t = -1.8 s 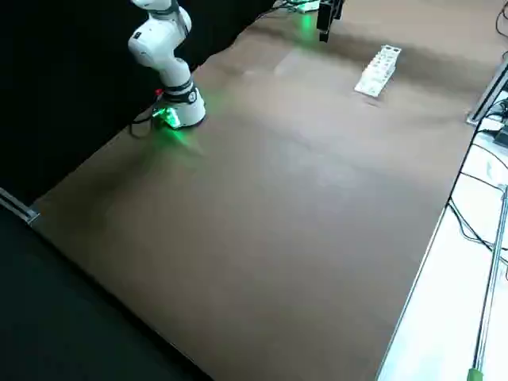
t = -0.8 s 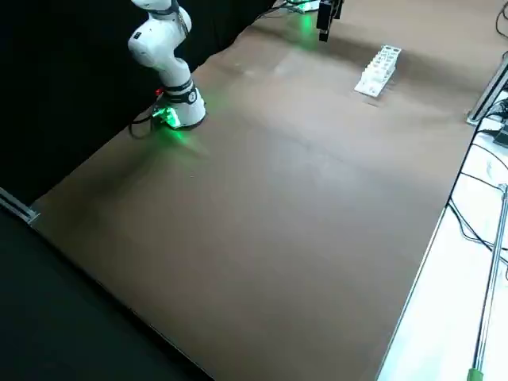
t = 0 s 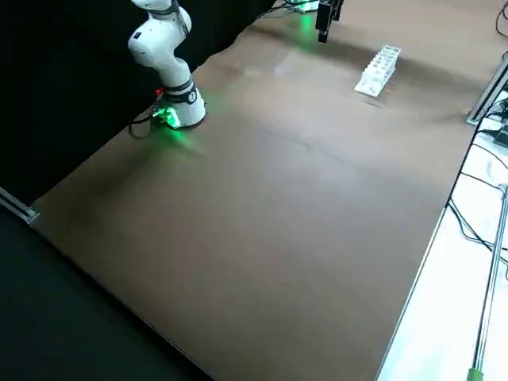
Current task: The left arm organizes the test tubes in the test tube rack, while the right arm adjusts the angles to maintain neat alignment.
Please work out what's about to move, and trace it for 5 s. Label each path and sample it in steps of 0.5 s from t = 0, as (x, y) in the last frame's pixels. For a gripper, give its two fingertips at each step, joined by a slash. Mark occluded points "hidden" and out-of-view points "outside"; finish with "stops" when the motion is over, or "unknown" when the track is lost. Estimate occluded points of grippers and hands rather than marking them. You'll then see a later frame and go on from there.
right gripper: outside outside outside outside outside (368, 30)/(369, 28) (377, 43)/(379, 40) (377, 47)/(378, 44) (376, 50)/(378, 48) (377, 53)/(378, 50) (377, 55)/(378, 52)

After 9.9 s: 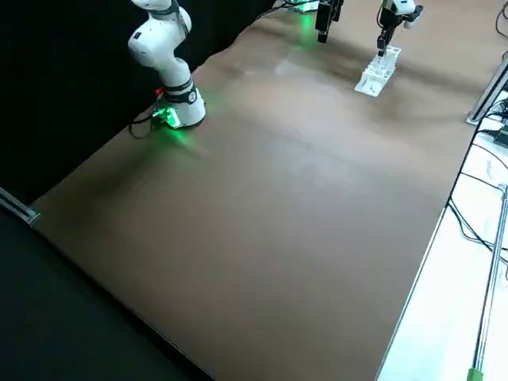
right gripper: (380, 56)/(382, 53) (382, 54)/(383, 51) (383, 52)/(385, 50) (384, 49)/(386, 47) (384, 43)/(386, 41) (385, 36)/(387, 34) (387, 29)/(388, 27) (391, 28)/(392, 26) (394, 27)/(396, 25) stops

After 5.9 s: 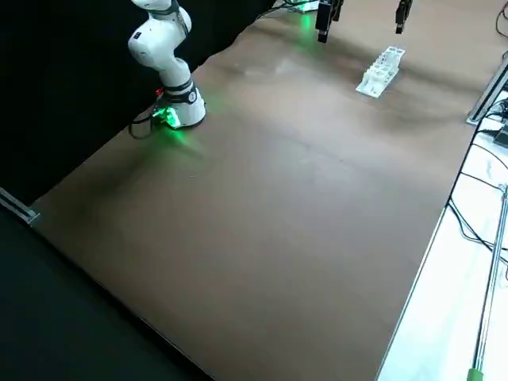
left gripper: (321, 42)/(323, 40) (321, 42)/(323, 40) (321, 42)/(323, 40) (321, 42)/(323, 40) (322, 41)/(324, 39) (328, 36)/(329, 34) (333, 31)/(335, 29) (347, 38)/(349, 36) (361, 45)/(363, 43) (374, 52)/(376, 49) (377, 55)/(378, 52)

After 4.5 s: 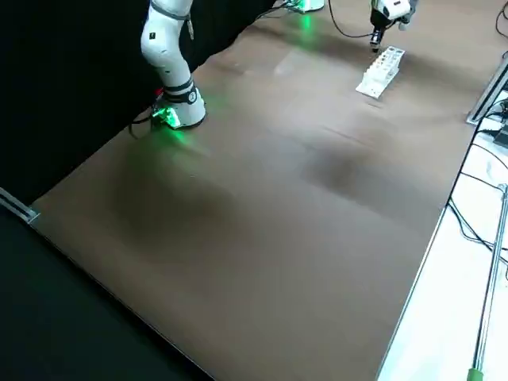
left gripper: (374, 52)/(375, 49) (377, 54)/(378, 52) (380, 57)/(381, 55) (382, 59)/(383, 57) (382, 59)/(383, 56) (382, 58)/(383, 56) (383, 57)/(384, 54) (384, 54)/(386, 52) (380, 50)/(382, 48) (376, 46)/(378, 44) (369, 44)/(371, 42)

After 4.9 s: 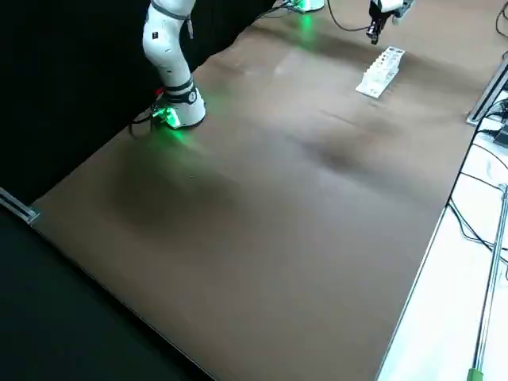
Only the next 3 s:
left gripper: (373, 44)/(375, 41) (358, 46)/(360, 44) (344, 49)/(345, 46) (330, 50)/(332, 48) (324, 49)/(325, 46) (317, 47)/(318, 45) (312, 46)/(314, 44)

